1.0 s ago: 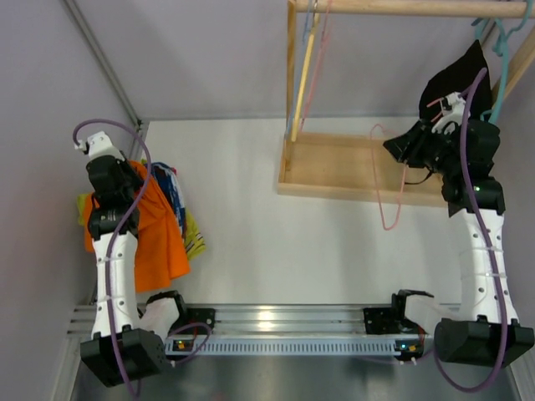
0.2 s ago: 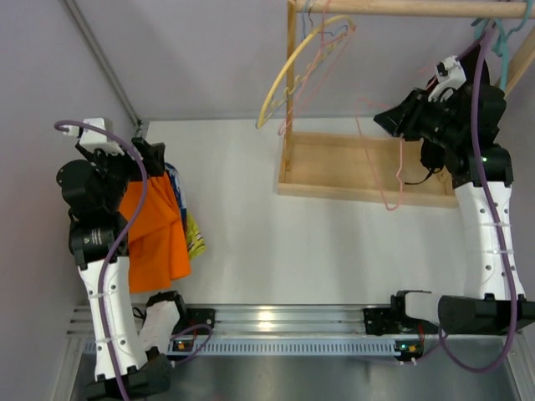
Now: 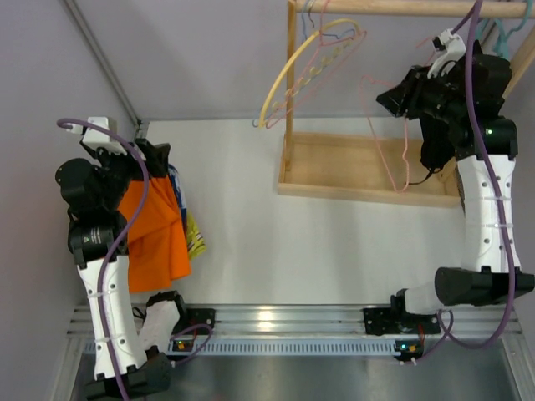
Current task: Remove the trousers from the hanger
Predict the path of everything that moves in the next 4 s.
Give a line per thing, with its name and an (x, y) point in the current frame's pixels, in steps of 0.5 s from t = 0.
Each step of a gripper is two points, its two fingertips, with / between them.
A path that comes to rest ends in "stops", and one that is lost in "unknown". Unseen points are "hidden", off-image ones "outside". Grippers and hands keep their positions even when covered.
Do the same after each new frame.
pink wire hanger: (391, 125) (396, 95) (401, 74) (396, 76) (400, 85) (400, 81) (400, 77) (401, 76) (405, 77)
robot's left gripper: (132, 142)/(167, 144) (134, 143)/(169, 145) (137, 147)/(170, 148) (138, 148)/(170, 148) (139, 149)/(172, 149) (142, 147)/(174, 147) (201, 123)/(232, 134) (243, 138)/(270, 155) (234, 151)/(261, 166)
robot's right gripper: (378, 98)/(387, 96) (382, 69)/(392, 67) (392, 44)/(403, 42) (387, 51)/(397, 49) (378, 68)/(403, 63) (380, 67)/(413, 62) (384, 97)/(417, 92) (373, 162)/(402, 155) (362, 195)/(387, 188)

